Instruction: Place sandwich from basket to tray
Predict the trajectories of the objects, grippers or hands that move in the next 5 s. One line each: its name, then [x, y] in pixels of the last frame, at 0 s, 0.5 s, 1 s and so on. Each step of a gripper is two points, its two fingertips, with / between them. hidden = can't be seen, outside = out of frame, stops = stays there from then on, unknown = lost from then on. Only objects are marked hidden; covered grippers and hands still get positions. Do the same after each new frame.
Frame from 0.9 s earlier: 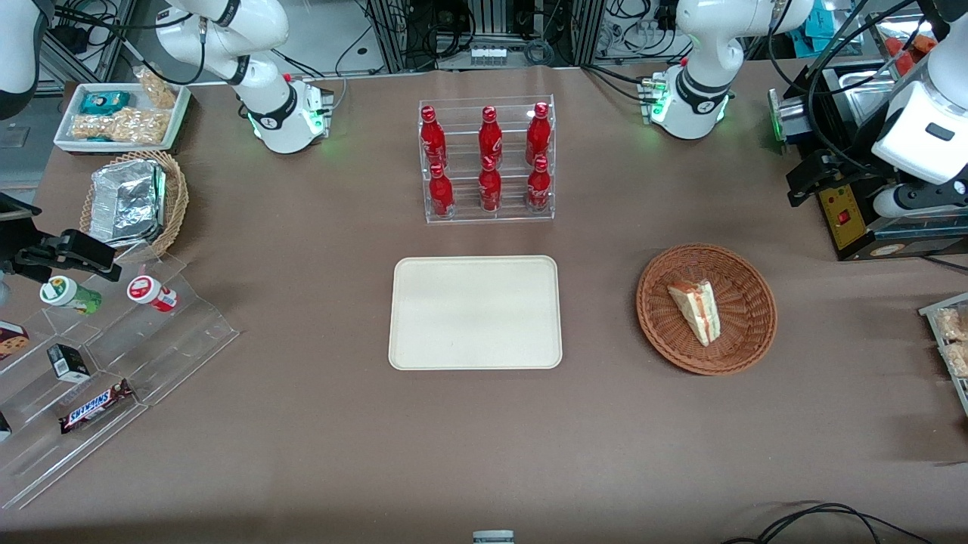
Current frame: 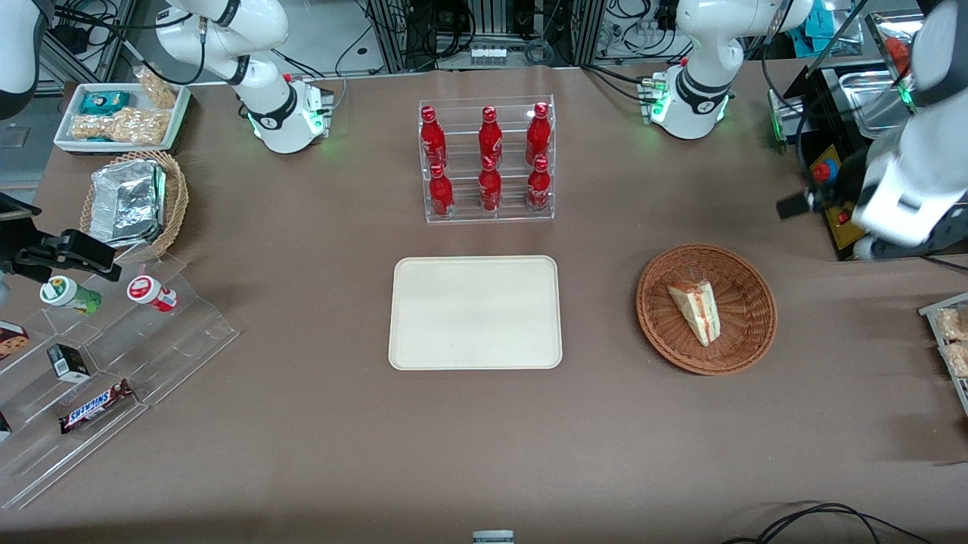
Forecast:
triangular sandwich: [696, 310] [696, 310] [696, 310] [696, 310] [696, 310] [696, 310] [712, 299] [654, 297] [565, 304] [514, 308] [489, 306]
gripper: [782, 214]/[838, 196] [734, 296]/[773, 269] [699, 304]/[731, 279] [695, 301]/[727, 276] [684, 302]/[714, 278] [689, 303]/[705, 288] [716, 294]/[719, 292] [652, 281]/[655, 279] [544, 287]/[546, 286] [501, 289]/[504, 288] [479, 288]/[482, 287]

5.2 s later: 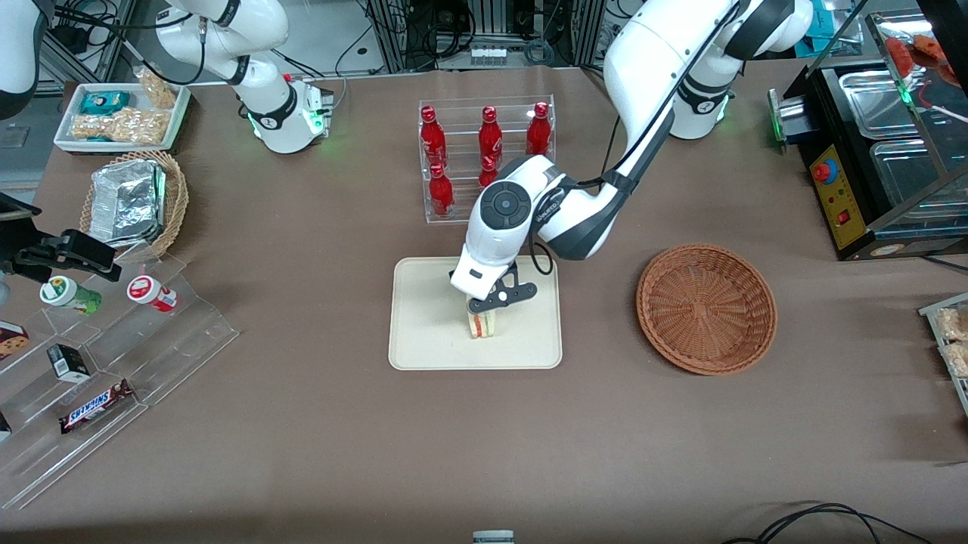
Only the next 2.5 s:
gripper: [476, 286]/[481, 285] [465, 290]/[484, 285] [473, 296]/[515, 281] [579, 291]/[623, 268] [741, 252]/[788, 227] [816, 213]/[875, 203]

